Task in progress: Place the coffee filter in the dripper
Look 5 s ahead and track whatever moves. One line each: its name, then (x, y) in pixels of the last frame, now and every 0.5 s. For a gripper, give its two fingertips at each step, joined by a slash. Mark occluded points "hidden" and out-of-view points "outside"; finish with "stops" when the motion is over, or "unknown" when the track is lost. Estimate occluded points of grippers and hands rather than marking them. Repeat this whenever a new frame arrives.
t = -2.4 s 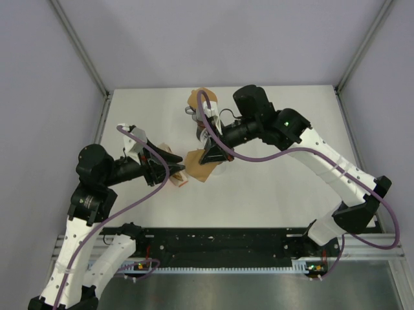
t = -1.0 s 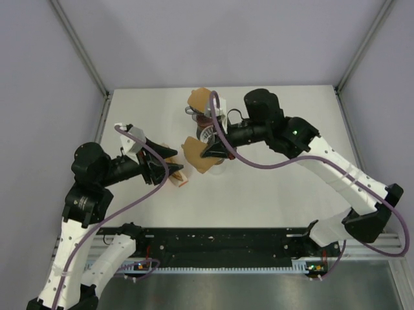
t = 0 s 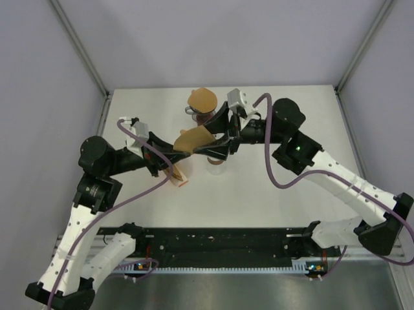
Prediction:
brown paper coffee filter: (193, 139) (191, 152) (189, 166) (190, 169) (192, 169) (193, 170) (194, 170) (193, 172) (191, 172) (188, 172) (181, 175)
robot's left gripper: (190, 152)/(190, 152) (174, 164)/(174, 164) (174, 169)/(174, 169) (174, 170)/(174, 170) (174, 170)/(174, 170) (174, 170)/(174, 170) (174, 171)/(174, 171) (173, 172)/(173, 172) (173, 172)/(173, 172) (173, 171)/(173, 171) (175, 177)/(175, 177)
robot's right gripper: (193, 150)/(192, 133) (204, 151)/(205, 132) (195, 172)/(194, 161) (193, 169)/(193, 166) (191, 169)/(191, 165) (190, 167)/(190, 162) (190, 165)/(190, 163) (191, 165)/(191, 161) (191, 166)/(191, 161) (193, 175)/(193, 173) (183, 169)/(183, 168)

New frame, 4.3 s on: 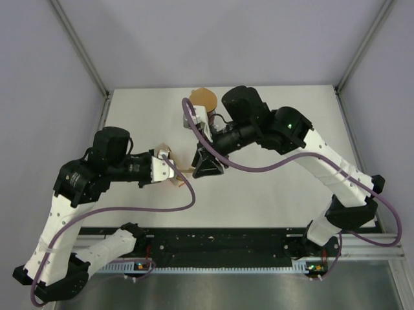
brown paper coffee filter: (190, 170) (184, 174) (179, 179) (177, 188) (175, 185) (171, 184) (169, 183) (168, 181) (172, 183) (184, 194) (190, 202)
robot's left gripper: (173, 172)/(173, 172) (175, 172)/(175, 172) (175, 180)/(176, 181) (167, 177)/(171, 183) (165, 176)/(176, 193) (163, 179)/(167, 184) (164, 177)/(164, 177) (162, 175)/(162, 175) (163, 177)/(163, 177) (162, 176)/(172, 192) (172, 195)/(174, 200)
robot's right gripper: (193, 176)/(192, 167) (190, 171)/(190, 170) (172, 171)/(172, 171) (176, 185)/(176, 185) (174, 180)/(174, 180) (174, 181)/(174, 181) (188, 189)/(189, 163) (182, 190)/(181, 169) (176, 179)/(175, 176) (187, 187)/(187, 187) (194, 198)/(194, 197)

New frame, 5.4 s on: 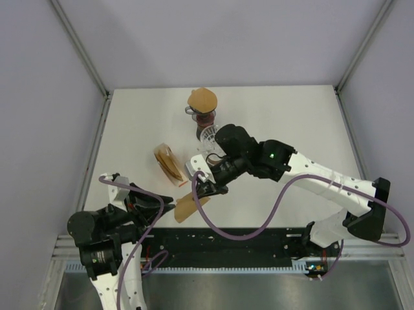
brown paper coffee filter: (191, 206) (187, 207) (185, 205) (184, 202) stops
robot's left gripper: (173, 198)/(174, 202) (173, 198)/(173, 198) (173, 198)/(173, 198) (173, 198)/(173, 198) (172, 197)/(173, 200) (172, 197)/(172, 197) (169, 192)/(169, 192) (168, 191)/(170, 194) (166, 190)/(167, 191) (166, 191)/(169, 194) (166, 191)/(169, 194)
robot's right gripper: (193, 200)/(193, 199) (189, 200)/(189, 200) (188, 200)/(188, 200) (185, 197)/(185, 196) stops

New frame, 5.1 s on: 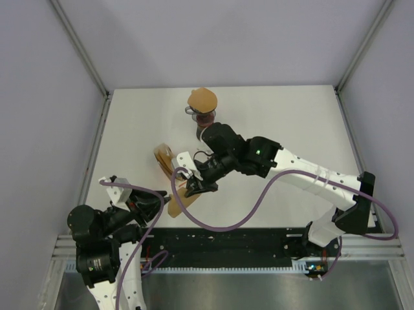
brown paper coffee filter: (183, 201) (183, 201) (183, 201) (184, 201) (183, 201) (184, 202) (184, 202) (184, 203) (183, 202) (184, 202) (184, 188)
robot's left gripper: (167, 191)/(169, 195) (167, 192)/(170, 197) (168, 192)/(169, 194) (168, 191)/(169, 193) (167, 191)/(169, 193) (169, 195)/(171, 198) (169, 196)/(169, 196) (169, 198)/(170, 198) (170, 199)/(171, 200) (170, 199)/(172, 202) (167, 193)/(173, 202)

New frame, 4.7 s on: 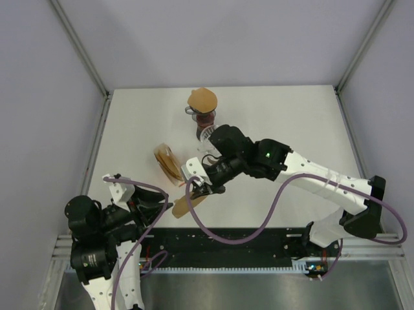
brown paper coffee filter: (188, 204) (180, 174) (178, 138) (162, 144) (161, 154) (171, 179) (173, 185) stops
robot's left gripper: (168, 194)/(172, 201) (162, 185)/(171, 197) (146, 156)/(164, 170) (149, 144)/(160, 157) (157, 154)/(157, 154) (168, 181)/(168, 181) (169, 186)/(169, 186) stops
robot's right gripper: (191, 198)/(190, 198) (182, 183)/(182, 182) (186, 138)/(186, 138) (169, 141)/(170, 141) (161, 167)/(162, 155) (192, 169)/(190, 148) (188, 182)/(187, 176) stops

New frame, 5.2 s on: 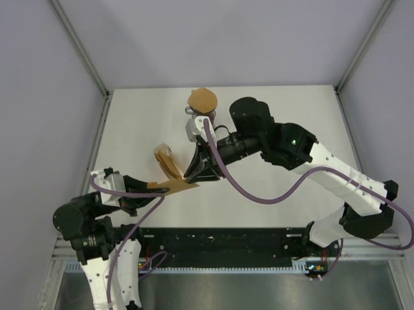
brown paper coffee filter: (173, 186) (168, 186) (182, 135) (163, 120) (145, 125) (135, 129) (135, 140) (135, 145) (143, 146) (163, 138) (216, 112)
robot's left gripper: (169, 186)/(169, 186) (169, 186)/(169, 186) (141, 145)/(162, 162) (132, 135)/(151, 141) (134, 137)/(145, 136) (136, 138)/(146, 137) (137, 142)/(137, 142) (135, 146)/(135, 146) (133, 150)/(133, 150) (136, 144)/(146, 145) (162, 128)/(176, 134)
robot's right gripper: (186, 181)/(184, 177) (177, 185)/(177, 184) (193, 139)/(194, 138) (174, 126)/(175, 126) (159, 130)/(160, 130) (153, 134)/(153, 134) (150, 140)/(150, 140) (143, 142)/(149, 134) (143, 131)/(144, 131) (170, 123)/(170, 123) (227, 107)/(227, 107)

